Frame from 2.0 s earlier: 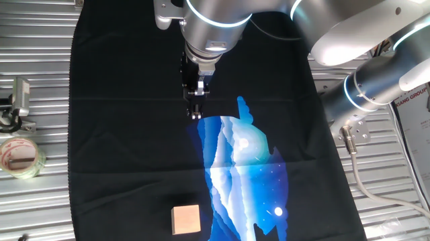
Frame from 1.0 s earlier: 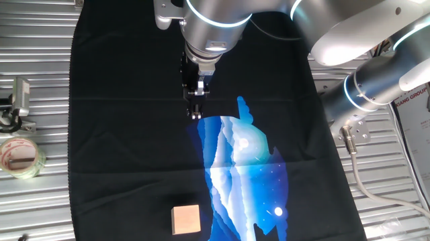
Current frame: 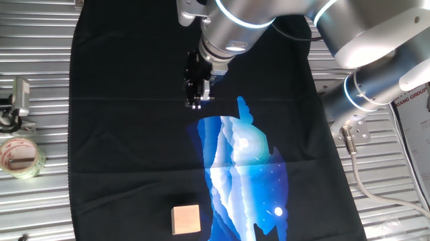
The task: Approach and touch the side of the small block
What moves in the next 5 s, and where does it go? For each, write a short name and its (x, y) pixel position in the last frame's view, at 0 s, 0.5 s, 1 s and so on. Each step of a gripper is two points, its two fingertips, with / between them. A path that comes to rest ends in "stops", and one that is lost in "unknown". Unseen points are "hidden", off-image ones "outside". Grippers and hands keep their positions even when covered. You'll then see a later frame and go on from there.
gripper: (189, 105)/(187, 84) (187, 96)/(187, 95) (186, 96)/(186, 96) (187, 99)/(187, 99) (186, 106)/(186, 106) (186, 107)/(186, 107) (186, 110)/(186, 110) (185, 114)/(185, 114) (185, 117)/(185, 117) stops

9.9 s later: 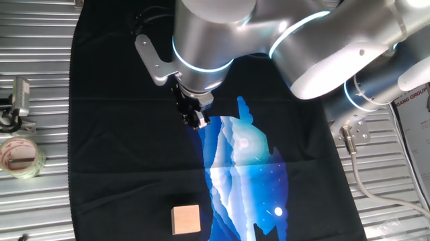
gripper: (186, 119)/(186, 119) (187, 119)/(187, 119) (187, 119)/(187, 119) (186, 119)/(186, 119) (187, 119)/(187, 119) (187, 119)/(187, 119) (188, 123)/(188, 123) (188, 130)/(188, 130) (187, 135)/(187, 135) (188, 142)/(188, 142) (188, 150)/(188, 150)

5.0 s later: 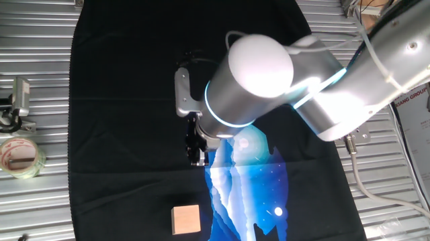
gripper: (188, 152)/(188, 152) (187, 156)/(187, 156) (185, 163)/(185, 163) (186, 168)/(186, 168) (185, 172)/(185, 172) (185, 175)/(185, 175) (185, 181)/(185, 181) (184, 185)/(184, 185) (184, 187)/(184, 187) (184, 190)/(184, 190) (185, 192)/(185, 192)

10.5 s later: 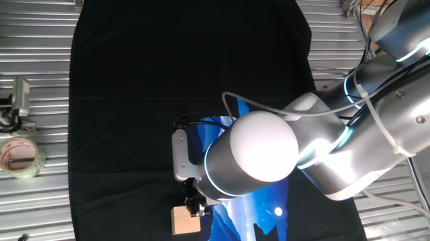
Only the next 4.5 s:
gripper: (186, 198)/(185, 190) (186, 197)/(185, 190) (186, 197)/(185, 190) (186, 201)/(185, 186) (186, 201)/(185, 186) (186, 197)/(185, 190) (185, 193)/(185, 193) (185, 193)/(185, 193) (186, 191)/(186, 191) (189, 188)/(189, 188)

